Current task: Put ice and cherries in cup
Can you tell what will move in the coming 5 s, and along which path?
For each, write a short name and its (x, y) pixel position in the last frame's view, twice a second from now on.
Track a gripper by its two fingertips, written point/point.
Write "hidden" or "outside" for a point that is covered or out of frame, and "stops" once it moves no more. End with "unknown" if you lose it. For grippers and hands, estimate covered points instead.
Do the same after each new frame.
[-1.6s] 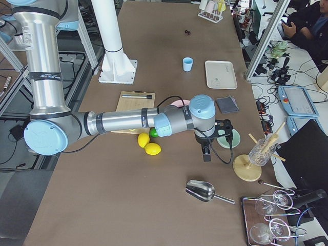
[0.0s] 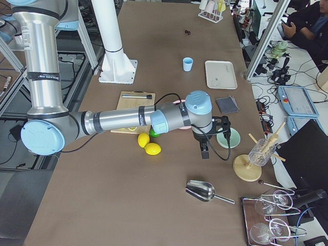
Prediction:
robot's right gripper: (204, 139)/(205, 156) (205, 137)/(207, 155) (211, 117)/(210, 133) (208, 102)/(207, 117) (205, 103)/(202, 115) (199, 110)/(195, 120) (197, 112)/(192, 120) (197, 114)/(192, 121) stops

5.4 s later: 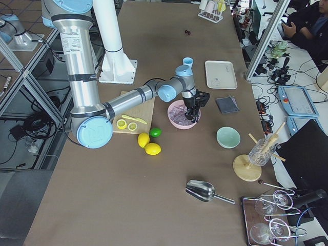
clear ice cube: (194, 119) (194, 119) (194, 119) (195, 120) (196, 118) (199, 108) (202, 87) (204, 69) (198, 62) (194, 59) (192, 59)
robot's right gripper: (197, 117)/(193, 122) (197, 117)/(193, 123) (196, 118)/(193, 123) (196, 119)/(194, 122) (196, 119)/(195, 122) (200, 109)/(198, 112) (206, 86)/(204, 88) (205, 67)/(204, 70) (197, 58)/(196, 61) (192, 55)/(192, 57) (191, 56)/(191, 59)

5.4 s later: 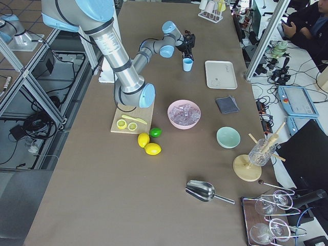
robot's right gripper: (191, 55)/(191, 58) (190, 55)/(190, 57) (191, 56)/(191, 59) (190, 53)/(189, 62) (192, 56)/(192, 67) (200, 65)/(200, 76) (203, 84)/(202, 96) (203, 99)/(200, 109) (199, 102)/(195, 111) (196, 107)/(192, 114) (194, 110)/(192, 116)

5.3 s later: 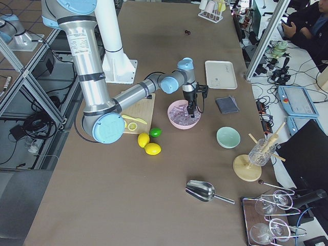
clear ice cube: (193, 117) (194, 118) (195, 118) (196, 116) (197, 114) (199, 106) (203, 91) (201, 78) (198, 65) (195, 62) (192, 60)
robot's right gripper: (194, 111)/(193, 117) (195, 112)/(194, 119) (196, 114)/(195, 120) (196, 115)/(195, 120) (196, 115)/(196, 117) (199, 107)/(198, 109) (203, 89)/(203, 92) (202, 72)/(202, 74) (197, 63)/(197, 66) (192, 57)/(192, 59) (190, 56)/(189, 58)

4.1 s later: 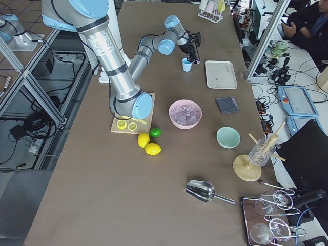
clear ice cube: (197, 63) (194, 61) (191, 60) (189, 59) (189, 58) (189, 59) hidden hidden hidden hidden hidden
robot's right gripper: (196, 61)/(196, 64) (191, 56)/(190, 59) (190, 57)/(189, 59) (187, 57)/(187, 59) (187, 56)/(187, 58) (188, 57)/(188, 59) (189, 52)/(189, 60) (192, 53)/(192, 63) (196, 60)/(195, 71) (198, 74)/(199, 84) (192, 93)/(194, 104)

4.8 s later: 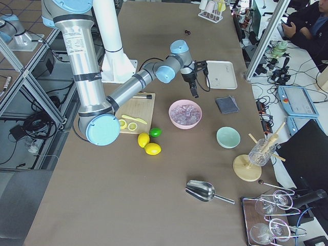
clear ice cube: (182, 119) (182, 119) (182, 119) (182, 119) (182, 120) (182, 120) (182, 120) (183, 118) (186, 112) (192, 96) (199, 80)
robot's right gripper: (195, 87)/(197, 98) (188, 103)/(188, 115) (189, 105)/(187, 115) (190, 109)/(187, 118) (187, 110)/(184, 118) (186, 110)/(182, 118) (185, 114)/(182, 122) (185, 115)/(183, 120) (187, 114)/(186, 117) (196, 102)/(195, 105) (204, 77)/(204, 80)

